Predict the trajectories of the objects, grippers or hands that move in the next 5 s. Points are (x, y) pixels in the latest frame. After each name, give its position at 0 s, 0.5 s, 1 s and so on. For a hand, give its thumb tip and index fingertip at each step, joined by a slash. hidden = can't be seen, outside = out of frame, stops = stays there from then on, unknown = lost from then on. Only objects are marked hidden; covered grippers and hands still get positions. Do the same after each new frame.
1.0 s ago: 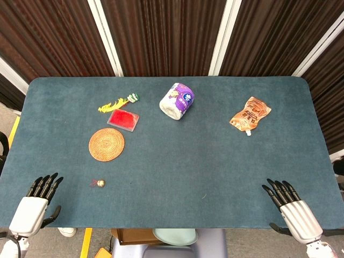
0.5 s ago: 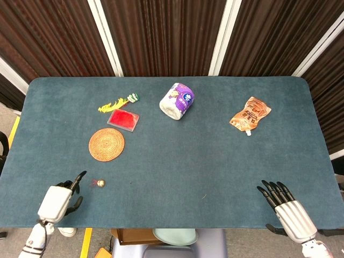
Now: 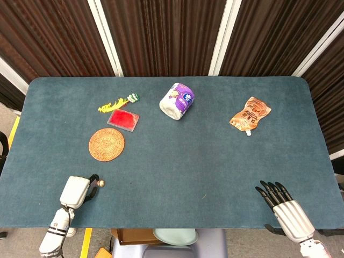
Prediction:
small golden bell with red string: (100, 183) (101, 183) (101, 183) (101, 183) (101, 183) (99, 182) (97, 178) (94, 174) (98, 178) (100, 181) (99, 182)
left robot hand: (96, 187)/(98, 180) (99, 184)/(101, 180) (100, 183)/(99, 181) (100, 183)/(99, 180) (99, 182)/(99, 180) (97, 180)/(98, 178) (95, 176)/(95, 174) (92, 173)/(93, 171) (97, 177)/(97, 174) (99, 181)/(100, 177) (91, 188)/(94, 173)

